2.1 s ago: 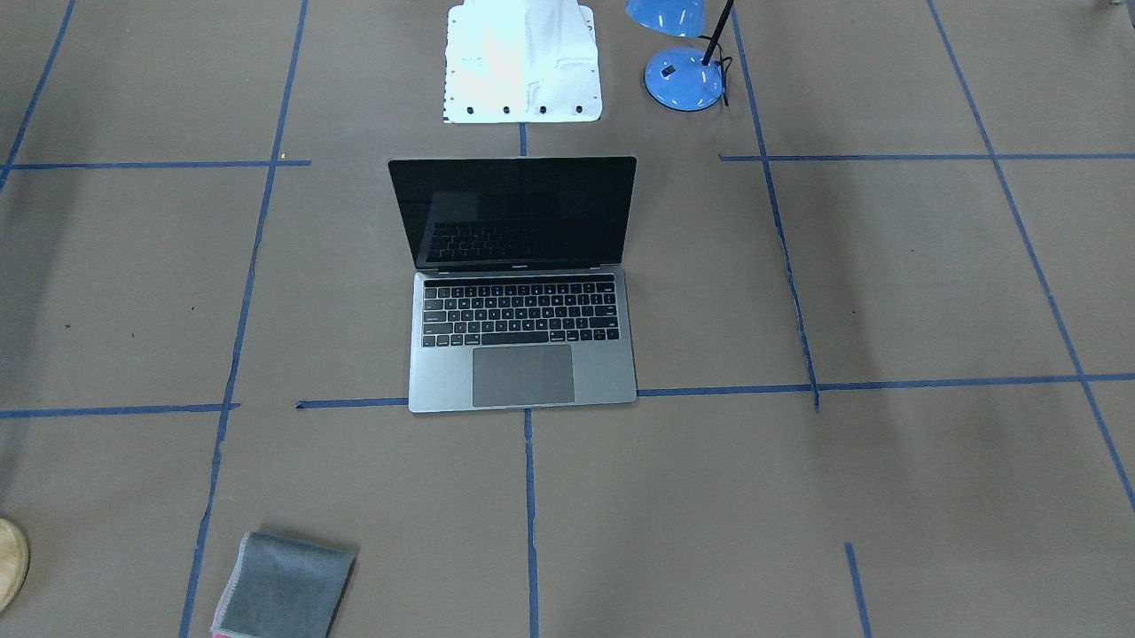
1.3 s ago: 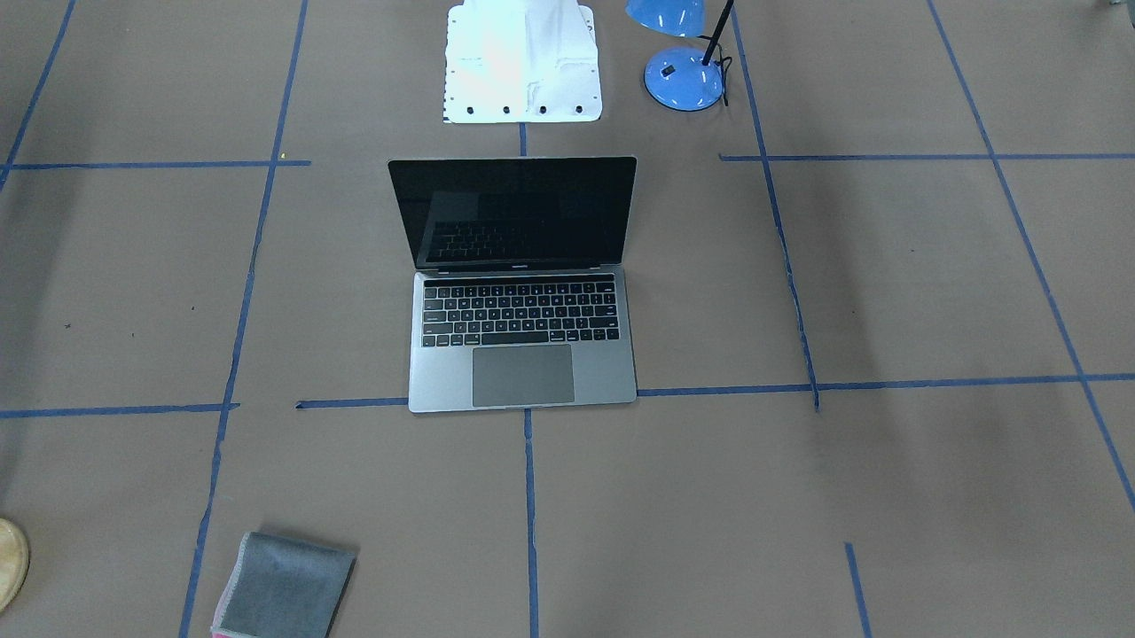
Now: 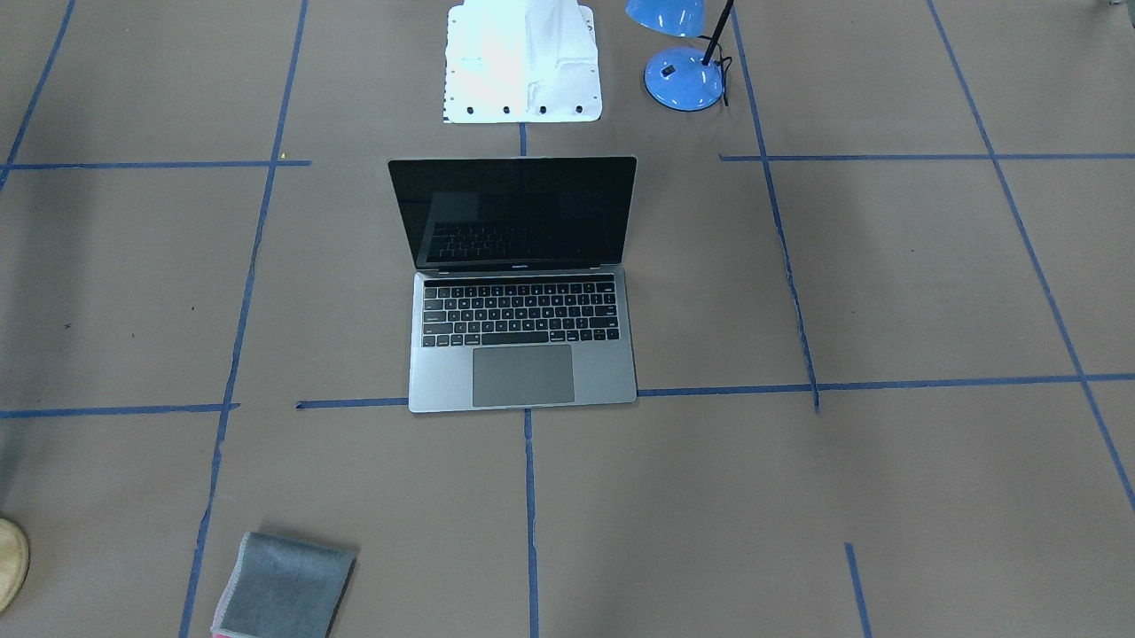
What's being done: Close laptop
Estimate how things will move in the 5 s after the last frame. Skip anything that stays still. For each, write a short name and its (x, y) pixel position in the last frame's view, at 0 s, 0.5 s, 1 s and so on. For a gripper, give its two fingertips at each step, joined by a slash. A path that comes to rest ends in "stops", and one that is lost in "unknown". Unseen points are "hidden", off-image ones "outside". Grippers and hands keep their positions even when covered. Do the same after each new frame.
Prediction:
silver laptop: (518, 284) (518, 284) (518, 284) (518, 284) (518, 284) (518, 284) (519, 295) (519, 307) (521, 324) (522, 337) (522, 338)
robot's left gripper: outside (1026, 137)/(961, 128) (779, 69)/(719, 55) (635, 73)/(627, 72) (597, 102)/(596, 101) (583, 135)/(582, 135) (585, 157)/(585, 157) (588, 200)/(587, 200) (590, 253)/(590, 253) (590, 296)/(589, 296) (594, 329)/(593, 329)
robot's right gripper: outside outside (212, 81)/(176, 92) (325, 87)/(325, 87) (398, 107)/(398, 107) (435, 128)/(435, 128) (447, 145)/(447, 145) (444, 185)/(444, 185) (441, 227)/(441, 227) (454, 287)/(454, 287) (458, 341)/(458, 341)

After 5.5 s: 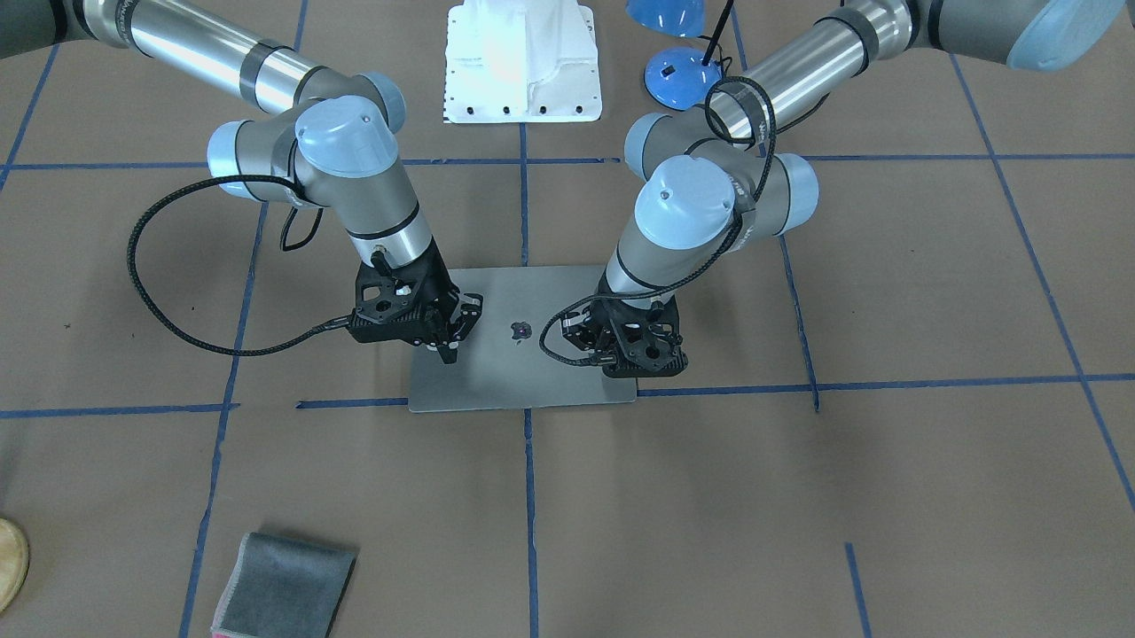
robot's left gripper: (590, 366)/(589, 366) (598, 385)/(598, 385) (601, 389)/(599, 389) (659, 375)/(606, 378) (800, 311)/(735, 313) (1040, 248)/(965, 240) outside/(1119, 204) outside stops
robot's right gripper: (451, 358)/(451, 358) (440, 363)/(440, 363) (432, 360)/(432, 360) (390, 333)/(345, 337) (250, 255)/(165, 263) (37, 216)/outside outside outside outside outside outside

